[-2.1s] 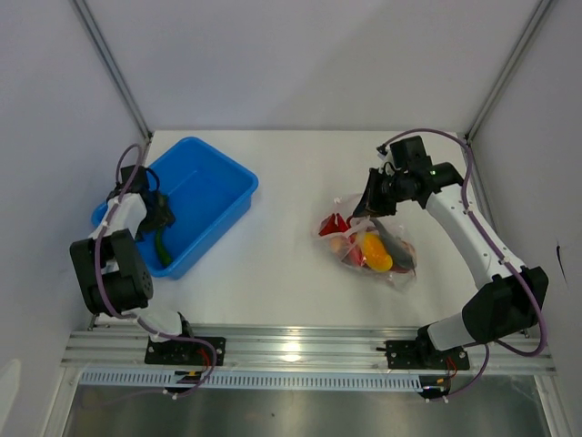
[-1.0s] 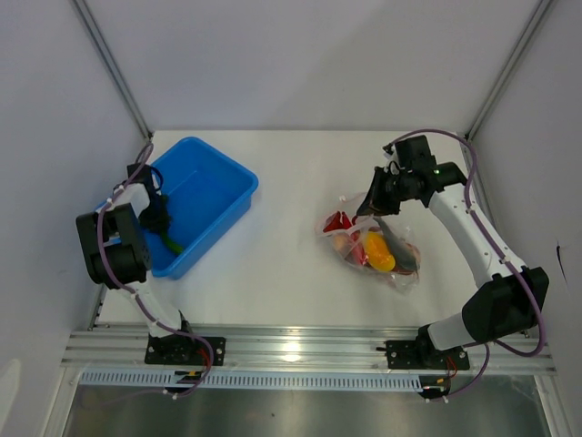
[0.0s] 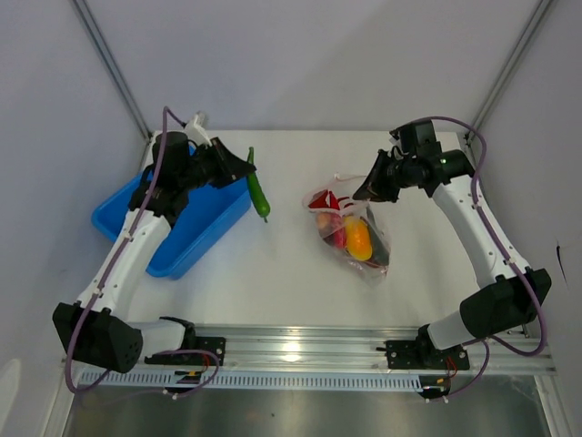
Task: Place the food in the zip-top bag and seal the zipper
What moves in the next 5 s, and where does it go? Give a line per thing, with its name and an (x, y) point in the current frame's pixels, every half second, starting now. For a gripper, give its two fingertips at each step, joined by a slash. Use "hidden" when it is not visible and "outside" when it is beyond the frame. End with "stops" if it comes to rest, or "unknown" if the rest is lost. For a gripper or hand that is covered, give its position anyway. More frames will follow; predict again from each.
clear zip-top bag with toy food: (349, 229) (340, 230) (331, 230) (328, 220) (328, 214) (342, 203) (340, 210) (312, 221) (285, 231) (270, 246) (269, 248)
green chili pepper: (257, 188) (289, 176) (317, 166) (325, 168) (328, 173) (331, 185) (337, 199) (315, 210) (293, 220) (237, 238) (229, 239)
robot's left gripper: (252, 168)/(254, 167) (287, 129)/(289, 129) (313, 144)/(316, 144) (322, 148)/(326, 148) (326, 153)/(329, 153) (328, 164)/(331, 164) (337, 176)/(343, 178) (319, 179)/(345, 188) (264, 179)/(290, 180) (287, 173)/(308, 177) (179, 181)/(210, 167)
robot's right gripper: (354, 197)/(354, 197) (349, 203)/(349, 203) (340, 198)/(340, 198) (338, 185)/(338, 185) (336, 181)/(336, 181) (344, 169)/(344, 169) (344, 171)/(344, 171) (346, 184)/(346, 184) (350, 184)/(350, 184) (344, 203)/(344, 203) (313, 200)/(325, 204)

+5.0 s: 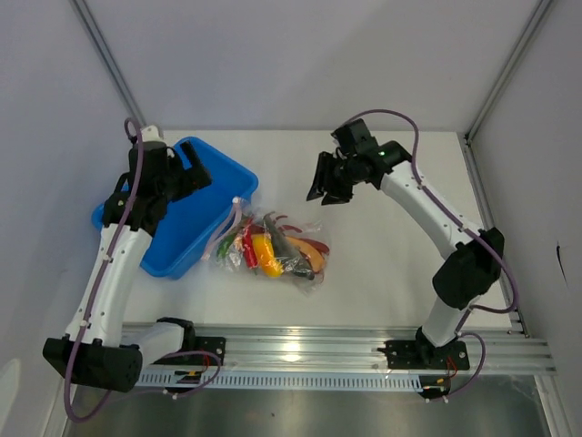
clear zip-top bag with toy food: (269, 248) (269, 248) (269, 248) (269, 249) (270, 249) (323, 244) (347, 276) (356, 277) stops
green chili pepper: (229, 239) (229, 239) (229, 239) (229, 239) (232, 239) (295, 226) (320, 253) (328, 251) stops
robot's left gripper: (176, 187)/(207, 172) (162, 232)/(192, 215) (168, 240)/(198, 223) (170, 240)/(199, 223) (167, 238)/(196, 222) (154, 227)/(184, 214) (133, 214)/(164, 208) (135, 203)/(165, 205) (142, 211)/(171, 215) (143, 212)/(165, 215) (137, 212)/(166, 213)
robot's right gripper: (309, 199)/(321, 203) (247, 194)/(273, 196) (234, 218)/(257, 215) (253, 227)/(261, 226) (258, 228)/(258, 228) (313, 206)/(313, 206) (341, 232)/(341, 232) (353, 229)/(353, 229) (354, 228)/(354, 228) (353, 227)/(353, 227) (350, 224)/(350, 224)

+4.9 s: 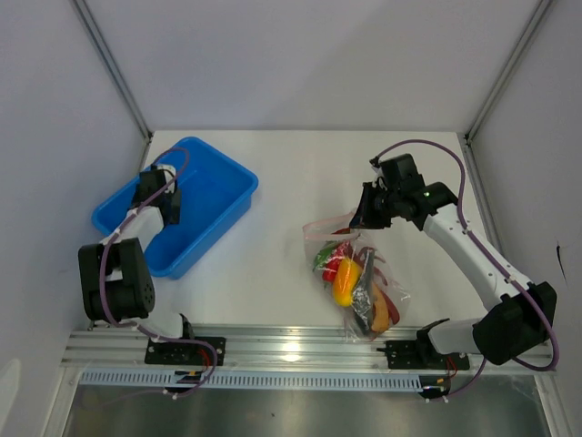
clear zip-top bag with toy food: (356, 277) (357, 276) (357, 276) (357, 276) (355, 266) (357, 260) (359, 260) (358, 260) (358, 259) stops
green chili pepper: (327, 250) (328, 249) (329, 249) (329, 249) (330, 239) (334, 233) (336, 234) stops
dark green cucumber: hidden hidden hidden (156, 211) (170, 199) (238, 176) (313, 167) (343, 183) (350, 203) (344, 216) (344, 224)
robot's left gripper: (143, 217)/(167, 218) (132, 215)/(162, 218) (134, 206)/(162, 211) (151, 208)/(163, 211) (155, 205)/(168, 205) (225, 161)/(235, 158) (325, 151)/(334, 148) (348, 167)/(357, 164) (353, 195)/(363, 193) (345, 206)/(354, 205) (342, 216)/(351, 217)
robot's right gripper: (351, 225)/(351, 225) (351, 224)/(351, 224) (353, 225)/(353, 225) (353, 225)/(353, 225) (355, 218)/(355, 218) (358, 210)/(358, 210) (363, 213)/(363, 213) (362, 215)/(362, 215) (362, 212)/(362, 212) (364, 206)/(364, 206) (370, 203)/(370, 203)

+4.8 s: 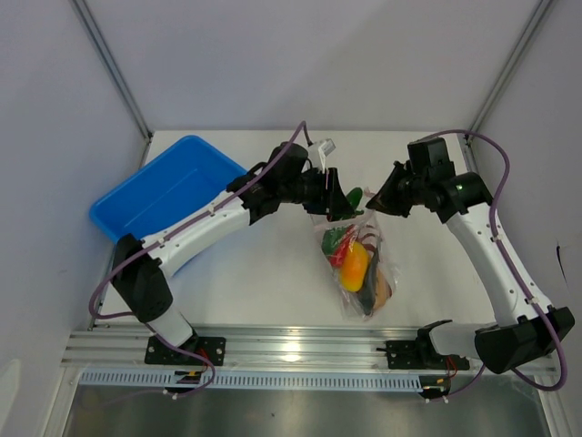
clear zip-top bag with toy food: (356, 256) (359, 254) (362, 254) (363, 252) (362, 251) (364, 249) (359, 242) (340, 237) stops
green chili pepper: (338, 231) (340, 239) (345, 239) (346, 235) (347, 231) (350, 229) (358, 229) (357, 232) (355, 230) (354, 229) (347, 227)
dark green cucumber: (344, 219) (346, 234) (350, 241) (353, 245) (354, 248) (358, 247) (369, 244) (344, 237) (345, 241) stops
robot's left gripper: (343, 211)/(353, 212) (347, 225)/(356, 226) (348, 233)/(369, 234) (314, 196)/(339, 200) (305, 208)/(328, 206) (325, 230)/(331, 229) (356, 221)/(356, 221) (351, 225)/(351, 225) (349, 220)/(349, 220) (349, 222)/(352, 223) (347, 222)/(361, 232)

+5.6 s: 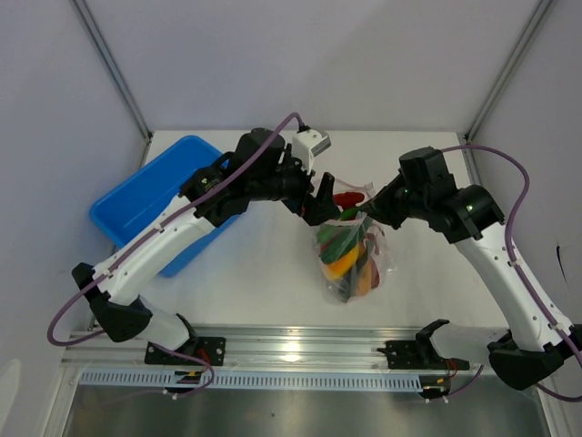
clear zip-top bag with toy food: (351, 243) (347, 241) (345, 239) (344, 240) (341, 246) (338, 255) (332, 261) (326, 263) (324, 264) (328, 258) (332, 254)
green chili pepper: (336, 225) (333, 224) (332, 222) (329, 224) (326, 230) (323, 237) (320, 243) (317, 247) (316, 249) (317, 243) (318, 237)
dark green cucumber: (344, 242) (340, 241) (338, 239) (336, 237) (335, 241) (334, 247) (332, 252) (329, 255) (328, 256) (326, 252) (323, 251)
robot's left gripper: (316, 191)/(340, 212) (290, 211)/(315, 232) (306, 217)/(327, 238) (325, 214)/(329, 219) (331, 220)/(331, 220) (325, 227)/(325, 227) (323, 229)/(323, 229) (324, 233)/(324, 233) (323, 235)/(323, 235) (319, 234)/(319, 234) (305, 231)/(305, 231)
robot's right gripper: (361, 207)/(361, 207) (358, 207)/(358, 207) (355, 205)/(355, 205) (351, 205)/(351, 205) (348, 194)/(359, 206) (356, 204)/(380, 219) (353, 201)/(369, 203) (348, 200)/(354, 200) (343, 199)/(343, 198) (342, 200)/(342, 200) (354, 198)/(354, 198)

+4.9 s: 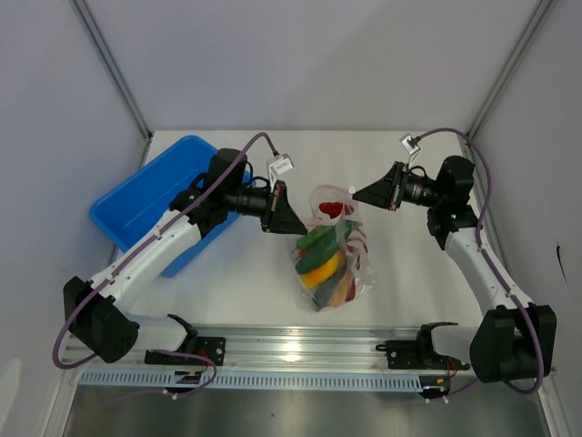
clear zip-top bag with toy food: (332, 251) (332, 261) (318, 260) (302, 252) (311, 241) (318, 239) (314, 239) (307, 239) (301, 239) (313, 240) (332, 240)
green chili pepper: (317, 236) (320, 243) (307, 240) (290, 231) (305, 225) (316, 222) (314, 222) (308, 221) (302, 220) (307, 228) (315, 238)
dark green cucumber: (324, 249) (322, 258) (309, 254) (294, 244) (301, 237) (311, 240) (310, 239) (306, 239) (301, 239) (310, 244) (323, 252)
robot's left gripper: (307, 231)/(307, 231) (301, 233)/(301, 233) (301, 221)/(301, 221) (301, 215)/(301, 215) (305, 205)/(305, 205) (314, 204)/(314, 204) (316, 207)/(316, 207) (317, 200)/(317, 200) (316, 194)/(316, 194) (314, 197)/(314, 197) (295, 210)/(302, 215)
robot's right gripper: (353, 195)/(353, 195) (359, 215)/(359, 215) (366, 237)/(366, 237) (362, 253)/(362, 253) (354, 252)/(366, 248) (357, 230)/(372, 221) (351, 212)/(358, 202) (336, 217)/(338, 203) (335, 214)/(335, 202) (335, 201)/(335, 201) (339, 215)/(339, 215)

